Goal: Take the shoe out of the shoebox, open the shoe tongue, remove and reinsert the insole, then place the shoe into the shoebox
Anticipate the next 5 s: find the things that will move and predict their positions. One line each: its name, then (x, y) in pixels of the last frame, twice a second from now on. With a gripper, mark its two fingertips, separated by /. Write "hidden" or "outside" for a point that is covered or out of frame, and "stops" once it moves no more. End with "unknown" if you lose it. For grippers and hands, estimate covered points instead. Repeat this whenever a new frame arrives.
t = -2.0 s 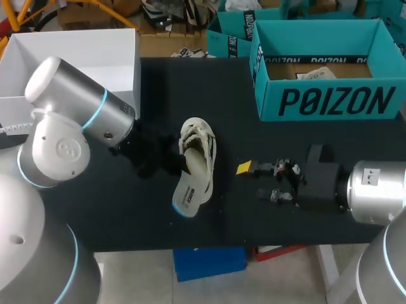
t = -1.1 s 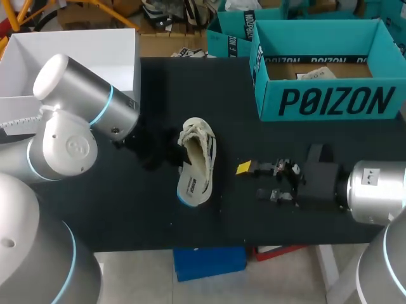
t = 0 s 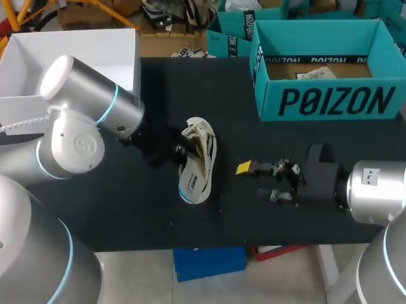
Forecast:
white insole with blue edge: (196, 170) (196, 170) (197, 168) (198, 167) (197, 166) (197, 164) stops
robot's left gripper: (200, 158)/(194, 162) (204, 158)/(193, 166) (200, 168)/(191, 174) (195, 173)/(194, 174) (193, 170)/(192, 171) (195, 169)/(193, 170) (193, 166)/(192, 167) (197, 166)/(196, 167) (198, 169)/(197, 170) (196, 171)/(195, 172) (196, 164)/(195, 165)

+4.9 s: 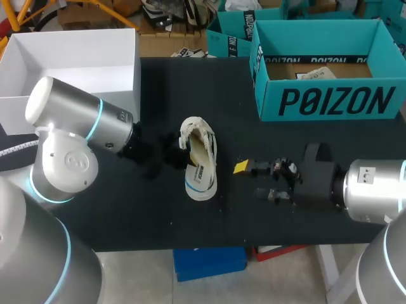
robot's left gripper: (196, 165)/(195, 166) (197, 164)/(195, 166) (209, 158)/(193, 172) (200, 173)/(193, 178) (199, 175)/(197, 176) (196, 173)/(194, 174) (201, 169)/(192, 176) (197, 158)/(172, 172) (192, 157)/(180, 162) (193, 154)/(188, 155) (187, 157)/(186, 157)
robot's right gripper: (236, 170)/(253, 191) (236, 170)/(253, 191) (234, 170)/(251, 191) (232, 170)/(249, 191) (225, 170)/(244, 191) (227, 171)/(246, 192) (238, 172)/(255, 193) (240, 169)/(258, 190) stops

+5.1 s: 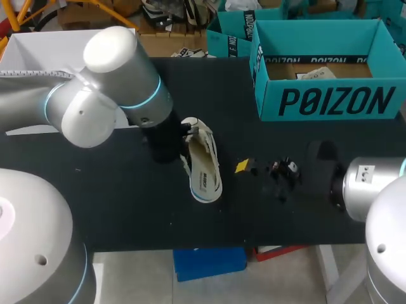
white insole with blue edge: (202, 168) (194, 170) (190, 170) (189, 170) (191, 170) (193, 169) (193, 168) (192, 166) stops
robot's left gripper: (186, 157)/(185, 158) (180, 156)/(179, 157) (187, 155)/(176, 157) (201, 171)/(172, 181) (188, 177)/(180, 182) (188, 180)/(186, 181) (191, 179)/(190, 181) (187, 176)/(186, 177) (187, 171)/(186, 172) (184, 170)/(183, 171) (191, 162)/(177, 174)

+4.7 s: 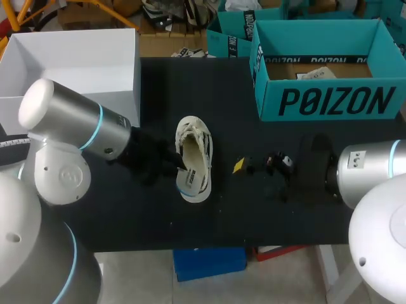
white insole with blue edge: (192, 165) (192, 165) (192, 165) (188, 166) (185, 166) (182, 167) (180, 167) stops
robot's left gripper: (186, 169)/(182, 172) (189, 158)/(167, 175) (184, 148)/(168, 155) (190, 152)/(179, 155) (183, 153)/(182, 153) (174, 154)/(174, 154) (177, 153)/(167, 152) (193, 157)/(165, 162) (183, 140)/(169, 147) (190, 141)/(177, 150) (192, 134)/(182, 144)

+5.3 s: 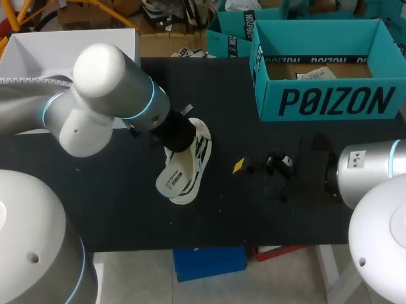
white insole with blue edge: (178, 167) (179, 168) (178, 169) (178, 170) (178, 172) (175, 169) (173, 167) (171, 165) stops
robot's left gripper: (194, 136)/(184, 145) (194, 139)/(193, 140) (193, 138)/(192, 139) (193, 137)/(192, 137) (191, 134)/(191, 135) (186, 131)/(186, 132) (189, 125)/(188, 126) (193, 119)/(192, 121) (202, 113)/(191, 130) (180, 137)/(164, 151) (152, 159)/(131, 176)

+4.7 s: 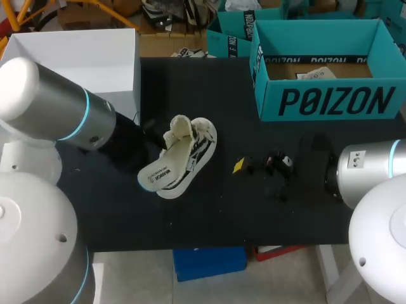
white insole with blue edge: (169, 164) (169, 164) (169, 164) (169, 164) (169, 164) (169, 164) (169, 164) (172, 162) (174, 160) (176, 159) (181, 157)
robot's left gripper: (165, 148)/(152, 159) (143, 165)/(123, 181) (143, 172)/(125, 189) (143, 162)/(130, 183) (145, 157)/(137, 176) (145, 163)/(140, 176) (153, 164)/(149, 174) (156, 169)/(156, 171) (159, 166)/(158, 168) (163, 165)/(162, 167) (171, 161)/(170, 163)

